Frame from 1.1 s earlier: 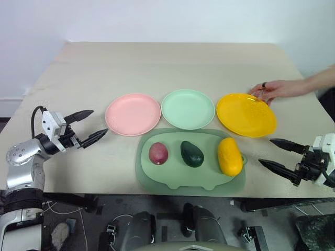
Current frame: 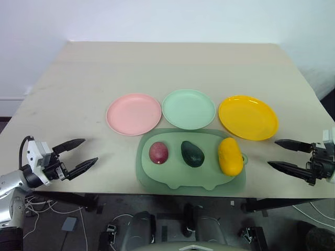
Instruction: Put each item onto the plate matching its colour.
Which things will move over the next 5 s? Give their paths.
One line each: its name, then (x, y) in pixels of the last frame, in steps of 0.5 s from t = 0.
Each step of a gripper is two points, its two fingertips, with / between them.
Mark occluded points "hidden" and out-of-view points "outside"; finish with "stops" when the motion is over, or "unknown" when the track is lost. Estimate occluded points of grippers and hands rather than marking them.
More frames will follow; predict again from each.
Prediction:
yellow mango: (230, 157) (231, 157) (230, 157) (229, 154) (237, 138) (247, 124) (255, 118) (261, 117) stops
dark green avocado: (193, 154) (193, 154) (193, 154) (193, 154) (191, 154) (189, 154) (189, 154) (190, 154) (190, 154) (190, 153) (189, 144)
left gripper: (85, 140)/(98, 158) (93, 131)/(106, 152) (104, 128)/(117, 150) (110, 127)/(122, 149) (112, 126)/(124, 147) (110, 128)/(122, 149) (107, 130)/(119, 151) stops
right gripper: (274, 142)/(267, 162) (247, 138)/(238, 155) (237, 141)/(222, 153) (234, 141)/(216, 152) (244, 127)/(225, 135) (255, 113)/(236, 119) (263, 115)/(250, 129) (246, 133)/(240, 158) (215, 138)/(206, 159) (202, 144)/(189, 160) (193, 140)/(180, 152)

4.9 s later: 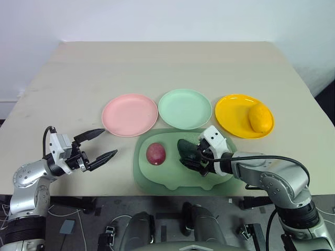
dark green avocado: (189, 152) (191, 115) (192, 113) (194, 112) (196, 112) (195, 111) (195, 112) stops
red passion fruit: (156, 154) (154, 154) (153, 155) (154, 154) (156, 154) (156, 153) (157, 152) (158, 151) (139, 115) (126, 110) (125, 109)
left gripper: (105, 130)/(118, 150) (106, 129)/(119, 149) (107, 128)/(119, 149) (112, 130)/(123, 151) (116, 132)/(126, 154) (131, 134)/(139, 156) (147, 137)/(154, 157) (163, 140)/(169, 158) (140, 104)/(151, 118) (120, 92)/(135, 106) (111, 81)/(129, 96)
right gripper: (193, 147)/(180, 159) (195, 111)/(180, 122) (193, 106)/(180, 119) (225, 123)/(216, 142) (258, 140)/(252, 164) (260, 140)/(252, 165) (254, 139)/(246, 163) (249, 139)/(239, 161) (245, 133)/(234, 155) (242, 131)/(231, 152) (242, 131)/(231, 153)

